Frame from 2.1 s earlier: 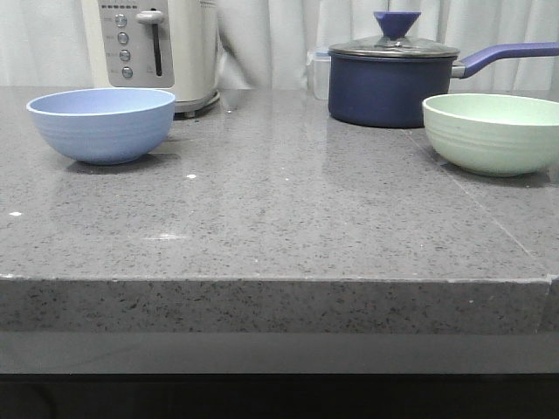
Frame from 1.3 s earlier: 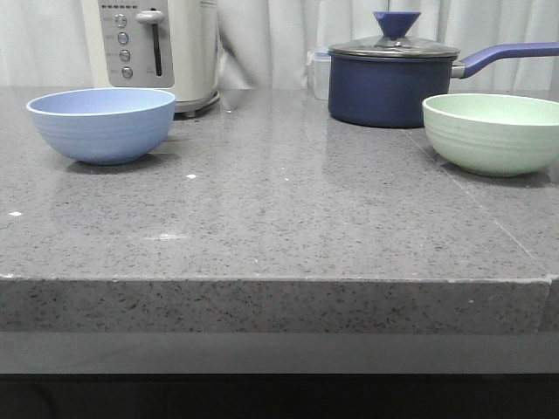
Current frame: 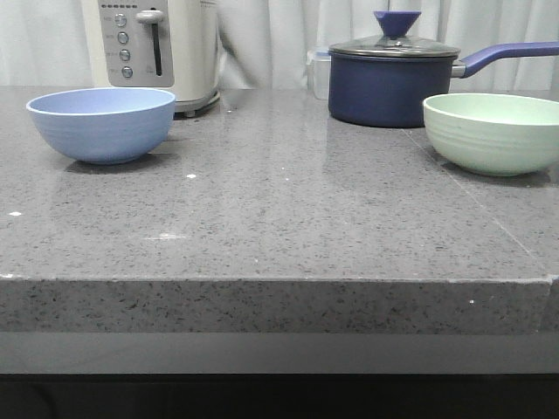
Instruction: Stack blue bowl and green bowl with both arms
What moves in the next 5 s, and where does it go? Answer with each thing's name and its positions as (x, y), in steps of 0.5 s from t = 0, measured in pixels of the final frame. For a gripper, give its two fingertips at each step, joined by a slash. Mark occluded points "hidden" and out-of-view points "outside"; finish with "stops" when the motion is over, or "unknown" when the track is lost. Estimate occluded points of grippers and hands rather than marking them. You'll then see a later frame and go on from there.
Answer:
green bowl: (499, 134) (499, 134) (499, 134) (499, 134) (499, 134) (503, 120) (423, 109) (308, 127) (306, 139) stops
robot's right gripper: outside outside outside outside (556, 108)/outside outside (448, 57)/(452, 58) (352, 104)/(356, 105) (339, 110)/(366, 115) (408, 5)/(440, 9) (474, 80)/(474, 80)

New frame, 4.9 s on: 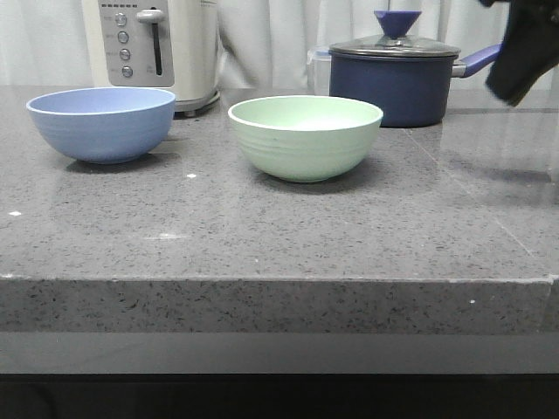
blue bowl: (101, 126) (101, 126) (101, 126) (101, 126) (101, 126) (101, 126) (99, 120) (158, 66) (248, 48) (313, 85) (306, 92)
robot's left gripper: outside outside outside outside outside (10, 95)/(60, 84) (39, 109)/(54, 106) (73, 55)/(77, 54) (237, 27)/(240, 26) (257, 60)/(260, 59) (250, 63)/(255, 62)
robot's right gripper: (503, 67)/(503, 67) (405, 100)/(405, 100) (399, 115)/(399, 115) stops

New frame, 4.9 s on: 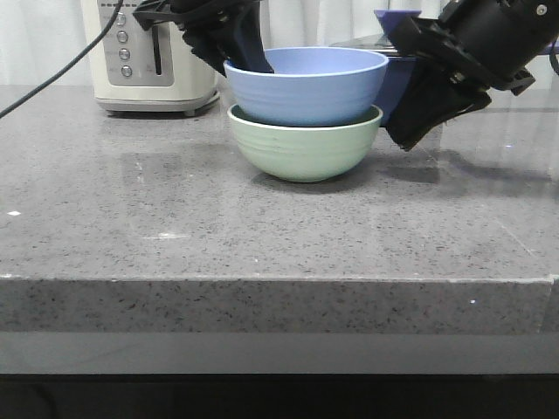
blue bowl: (307, 90) (305, 107) stops
robot's left gripper: (251, 63)/(254, 62) (237, 64)/(268, 58) outside outside outside outside outside outside outside outside outside
robot's right gripper: (399, 115)/(399, 115) (399, 115)/(399, 115) (399, 115)/(399, 115) (399, 115)/(399, 115) (497, 52)/(497, 52) outside outside outside stops

